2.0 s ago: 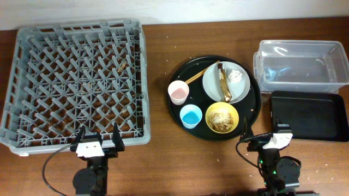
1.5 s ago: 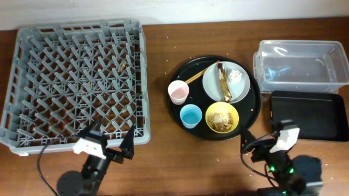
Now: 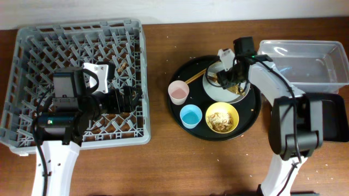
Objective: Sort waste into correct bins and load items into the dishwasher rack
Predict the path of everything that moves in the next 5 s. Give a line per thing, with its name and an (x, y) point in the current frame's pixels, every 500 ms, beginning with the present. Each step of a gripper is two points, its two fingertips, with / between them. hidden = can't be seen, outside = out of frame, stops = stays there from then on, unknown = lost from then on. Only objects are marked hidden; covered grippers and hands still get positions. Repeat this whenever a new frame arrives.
gold snack wrapper: (227, 84) (244, 78) (280, 65) (281, 63) (281, 63) (281, 63) hidden hidden hidden hidden hidden
crumpled white tissue: hidden hidden (235, 76) hidden (277, 72) (280, 79) hidden hidden (280, 79) stops
blue cup: (191, 117) (191, 117) (191, 117) (191, 117) (190, 117) (189, 101) (179, 76) (158, 72) (136, 68) (94, 94) (62, 114)
robot's left gripper: (115, 91)/(140, 91) (115, 91)/(140, 91) (115, 91)/(140, 91) (115, 91)/(140, 91) (115, 91)/(140, 91) (116, 90)/(141, 90) (164, 75)/(167, 80) (172, 78)/(171, 83) (135, 76)/(139, 67) (82, 115)/(98, 106) (55, 120)/(69, 108)
robot's right gripper: (218, 81)/(228, 76) (261, 43)/(261, 43) (227, 65)/(240, 66) (242, 63)/(242, 63) (233, 80)/(241, 81) (200, 116)/(200, 116) (179, 70)/(179, 70) (171, 75)/(171, 73) (207, 74)/(218, 71) (209, 79)/(222, 76) (211, 82)/(224, 79)

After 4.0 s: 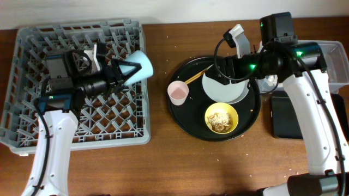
blue cup: (136, 68) (94, 94) (62, 114) (71, 114) (71, 113) (71, 113) (71, 113) (71, 113) hidden hidden hidden
pink cup: (178, 92) (178, 92) (178, 92) (178, 92) (177, 91) (177, 91) (181, 86) (187, 76) (185, 69) (160, 77) (115, 95)
robot's left gripper: (135, 76)/(139, 67) (82, 115)/(98, 106) (55, 120)/(69, 108) (58, 120)/(79, 102) (112, 75)/(130, 71) (115, 75)/(133, 71) (122, 75)/(143, 73) (156, 56)/(166, 56) (184, 68)/(188, 71) (115, 81)/(129, 73) (55, 104)/(73, 91)
robot's right gripper: (207, 74)/(218, 71) (209, 79)/(222, 76) (211, 82)/(224, 79) (204, 86)/(218, 82) (191, 96)/(193, 96) (182, 94)/(189, 93) (182, 92)/(189, 90) (197, 61)/(197, 61) (185, 64)/(185, 64) (207, 59)/(211, 61) (209, 81)/(221, 82)

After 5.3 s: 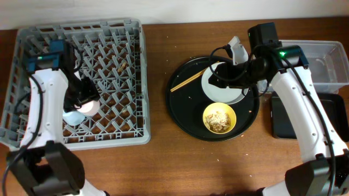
gold snack wrapper: hidden hidden (281, 63) (281, 63) (281, 63) (281, 76) (281, 79) (280, 66) (279, 59) stops
crumpled white tissue: hidden hidden (280, 79) hidden hidden hidden (288, 99) (279, 82) (277, 74) stops
pink cup: (87, 106) (93, 109) (98, 112) stops
yellow bowl: (219, 118) (219, 118) (219, 118) (240, 102) (273, 76) (287, 89) (309, 113) (296, 102) (295, 100) (296, 102) (297, 104)
food scraps: (218, 121) (218, 121) (218, 121) (240, 107) (275, 82) (290, 95) (310, 118) (299, 108) (297, 109) (297, 115) (296, 120)
clear plastic bin: (302, 66) (302, 66) (302, 66) (302, 66) (302, 66) (302, 78) (302, 81) (300, 69) (299, 63) stops
black rectangular tray: (309, 116) (309, 116) (309, 116) (309, 116) (309, 116) (315, 126) (315, 129) (310, 121) (309, 118) stops
robot's left gripper: (78, 108)/(96, 100) (87, 116)/(112, 104) (82, 75)/(109, 65) (82, 77)/(110, 67) stops
robot's right gripper: (210, 81)/(221, 82) (210, 83)/(223, 84) (198, 119)/(207, 117) (210, 97)/(210, 97) (273, 56)/(273, 56) (276, 83)/(276, 83) (309, 100)/(309, 100) (286, 94)/(286, 94) (289, 93)/(289, 94) (302, 103)/(302, 103) (303, 103)/(303, 103)

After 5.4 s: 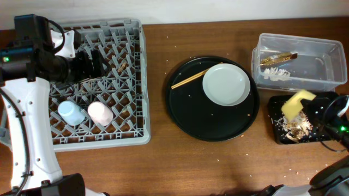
yellow bowl: (297, 105) (270, 109) (243, 113) (215, 117) (215, 117) (215, 117) (215, 117) (217, 116) (220, 115) stops
wooden chopstick: (196, 75) (196, 75) (196, 75) (196, 75) (196, 75) (196, 75) (196, 75) (180, 71) (141, 61) (137, 70) (140, 78)
robot's left gripper: (83, 77)/(110, 67) (83, 77)/(110, 67) (84, 74)/(111, 64) (162, 53)/(184, 61) (184, 65)/(192, 72) (190, 71)/(196, 78) (190, 71)/(194, 75) (190, 74)/(193, 77) (156, 58)/(156, 58) (133, 70)/(147, 68) (180, 84)/(189, 91)
robot's right gripper: (301, 100)/(301, 100) (222, 107)/(222, 107) (207, 109)/(221, 106) (245, 87)/(260, 92) (244, 90)/(259, 95) stops

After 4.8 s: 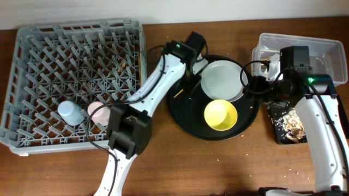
yellow bowl: (220, 115) (219, 115) (220, 115) (220, 115) (220, 115) (203, 102) (142, 73) (66, 72) (77, 81) (84, 86) (86, 86)
wooden chopstick: (195, 79) (185, 80) (135, 78) (135, 79) hidden hidden (135, 79) stops
pale grey plate: (224, 81) (226, 83) (227, 84) (227, 84) (227, 84) (228, 85) (228, 86) (228, 86) (228, 86) (228, 86) (191, 86)
robot's left gripper: (182, 79)/(192, 86) (187, 91)/(187, 91) (135, 77)/(135, 77) (94, 72)/(113, 70) (84, 102)/(116, 95) (197, 103)/(211, 109) (103, 64)/(103, 64) (55, 81)/(55, 81) (76, 91)/(95, 90) (197, 84)/(210, 85) (172, 75)/(172, 75)
robot's right gripper: (244, 91)/(259, 96) (244, 91)/(259, 96) (244, 91)/(259, 96) (246, 94)/(262, 98) (230, 95)/(249, 97) (254, 93)/(273, 102) stops

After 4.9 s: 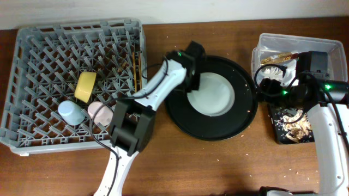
pale grey plate: (211, 94) (111, 52) (100, 76) stops
robot's left gripper: (190, 89)/(190, 89) (84, 46)/(84, 46) (76, 67)/(77, 67) (50, 98)/(91, 86) (42, 117)/(86, 105) (43, 117)/(86, 105) (43, 117)/(86, 105) (65, 98)/(99, 89) (90, 126)/(117, 122) stops
robot's right gripper: (253, 94)/(273, 104) (253, 94)/(273, 104) (253, 93)/(273, 103) (240, 89)/(266, 89) (235, 98)/(261, 97) (231, 129)/(258, 115) stops

